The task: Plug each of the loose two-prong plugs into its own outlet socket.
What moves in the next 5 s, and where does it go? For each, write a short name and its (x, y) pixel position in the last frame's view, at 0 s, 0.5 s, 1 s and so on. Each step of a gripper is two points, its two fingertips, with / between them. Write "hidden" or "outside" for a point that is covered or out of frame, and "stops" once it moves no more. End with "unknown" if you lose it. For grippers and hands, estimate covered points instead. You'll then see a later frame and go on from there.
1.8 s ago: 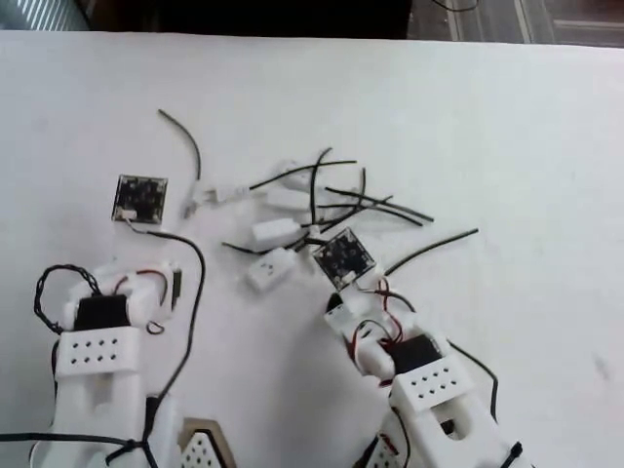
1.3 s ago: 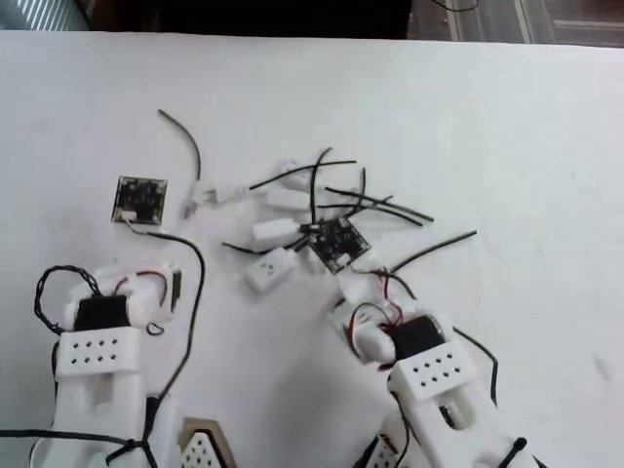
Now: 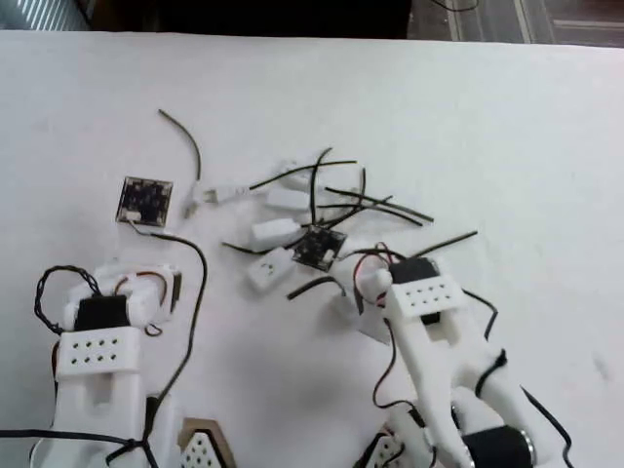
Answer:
white two-prong plug: (346, 305) (343, 307) (337, 299) (368, 231) (388, 167) (407, 133) (411, 123) stops
white outlet socket: (363, 294) (359, 302) (355, 312) (391, 256) (417, 182) (434, 139) (439, 130) stops
right gripper: (358, 315)/(369, 285) (350, 318)/(360, 292) (353, 320)/(365, 297) (385, 265)/(401, 245) (409, 192)/(429, 180) (427, 148)/(448, 142) (429, 133)/(451, 133) (428, 130)/(451, 133) (429, 127)/(458, 132) (340, 231)/(369, 223) (306, 254)/(332, 243)

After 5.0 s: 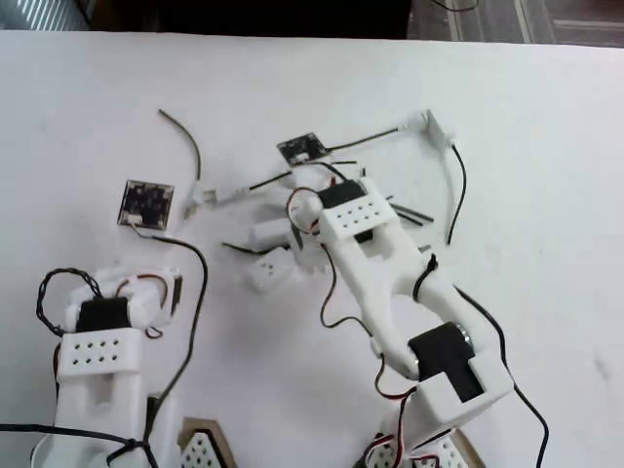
white two-prong plug: (317, 249) (317, 249) (318, 249) (381, 275) (410, 291) (409, 291) (415, 292) (409, 293) (409, 295) stops
right gripper: (306, 254)/(332, 243) (302, 254)/(327, 244) (310, 252)/(327, 245) (372, 272)/(388, 268) (400, 285)/(418, 281) (399, 286)/(417, 282) (406, 284)/(425, 282) (398, 291)/(418, 287) (396, 296)/(418, 292) stops

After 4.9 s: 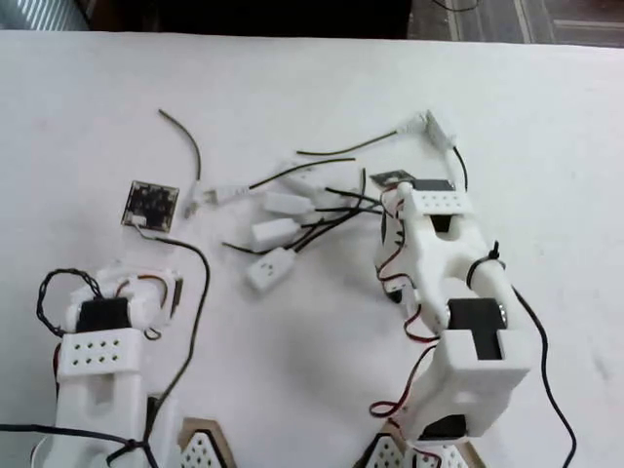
white two-prong plug: (409, 297) (401, 297) (396, 297) (395, 297) (395, 297) (395, 297) (396, 296) (392, 298) (392, 303) (394, 307) (395, 312)
right gripper: (397, 301)/(418, 294) (388, 298)/(411, 292) (379, 293)/(406, 287) (379, 294)/(406, 288) (380, 297)/(407, 290) (386, 291)/(411, 285) (391, 291)/(414, 286) (384, 298)/(406, 292) (379, 302)/(402, 296) (380, 308)/(403, 300) (383, 317)/(403, 308)

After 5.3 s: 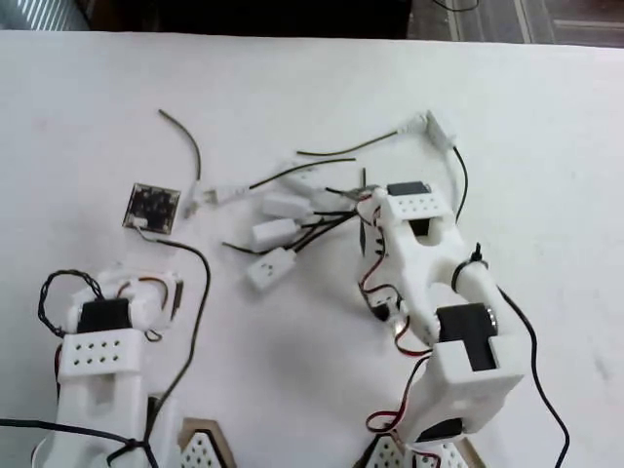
white two-prong plug: (395, 313) (394, 313) (394, 313) (393, 312) (393, 295) (369, 258) (330, 243) (315, 255) (301, 266) (295, 270) (323, 254)
left gripper: (172, 292)/(162, 291) (172, 292)/(162, 291) (172, 292)/(162, 291) (172, 292)/(162, 291) (172, 285)/(162, 284) (183, 250)/(174, 248) (216, 217)/(208, 215) (253, 231)/(245, 228) (290, 244)/(282, 241) (282, 241)/(264, 233) (259, 248)/(227, 228)
right gripper: (383, 319)/(403, 309) (383, 320)/(402, 310) (383, 320)/(402, 310) (383, 323)/(400, 312) (382, 304)/(400, 295) (360, 262)/(377, 256) (320, 250)/(337, 244) (307, 262)/(324, 253) (293, 274)/(310, 263) (289, 275)/(305, 265) (316, 255)/(331, 249)

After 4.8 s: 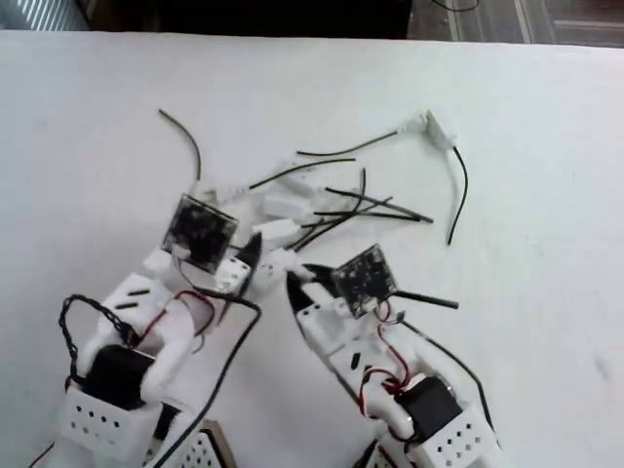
white two-prong plug: (295, 268) (366, 234) (382, 226) (389, 222) (400, 219) (419, 215) (439, 214) stops
white outlet socket: (271, 269) (271, 269) (271, 269) (270, 268) (271, 266) (283, 271) (301, 282) (302, 281) (302, 281) (307, 276) (315, 272)
left gripper: (259, 232)/(230, 219) (257, 272)/(222, 241) (279, 289)/(245, 254) (281, 290)/(253, 257) (279, 280)/(257, 254) (295, 287)/(274, 260) (320, 304)/(297, 273) (294, 273)/(272, 245) (308, 298)/(286, 269) (308, 293)/(291, 267) (315, 291)/(300, 265)
right gripper: (290, 272)/(304, 263) (356, 229)/(371, 227) (373, 221)/(388, 220) (380, 218)/(395, 216) (391, 215)/(407, 213) (411, 209)/(427, 209) (431, 204)/(448, 207) stops

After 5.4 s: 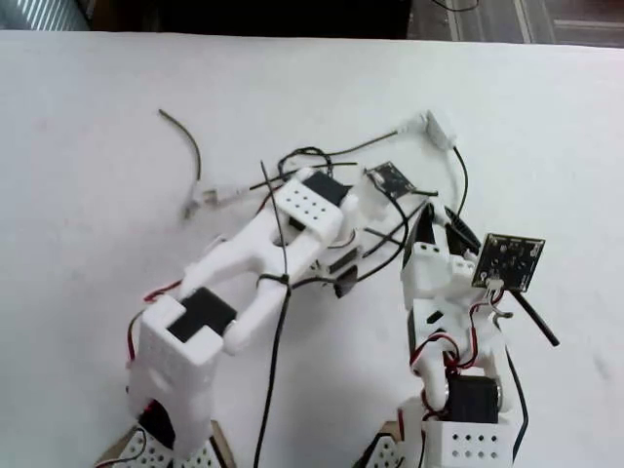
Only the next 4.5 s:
white two-prong plug: (438, 212) (438, 212) (387, 228) (347, 247) (329, 266) (324, 269) (315, 269) (323, 268) (329, 269) (330, 270)
left gripper: (340, 296)/(322, 263) (331, 260)/(308, 233) (241, 250)/(210, 236) (190, 260)/(164, 256) (180, 274)/(160, 272) stops
right gripper: (429, 204)/(446, 207) (429, 204)/(446, 207) (378, 222)/(394, 221) (336, 244)/(352, 239) (321, 273)/(336, 262) (317, 277)/(332, 266) (309, 277)/(325, 265) (316, 276)/(332, 265) (323, 278)/(336, 265) (327, 283)/(336, 266)

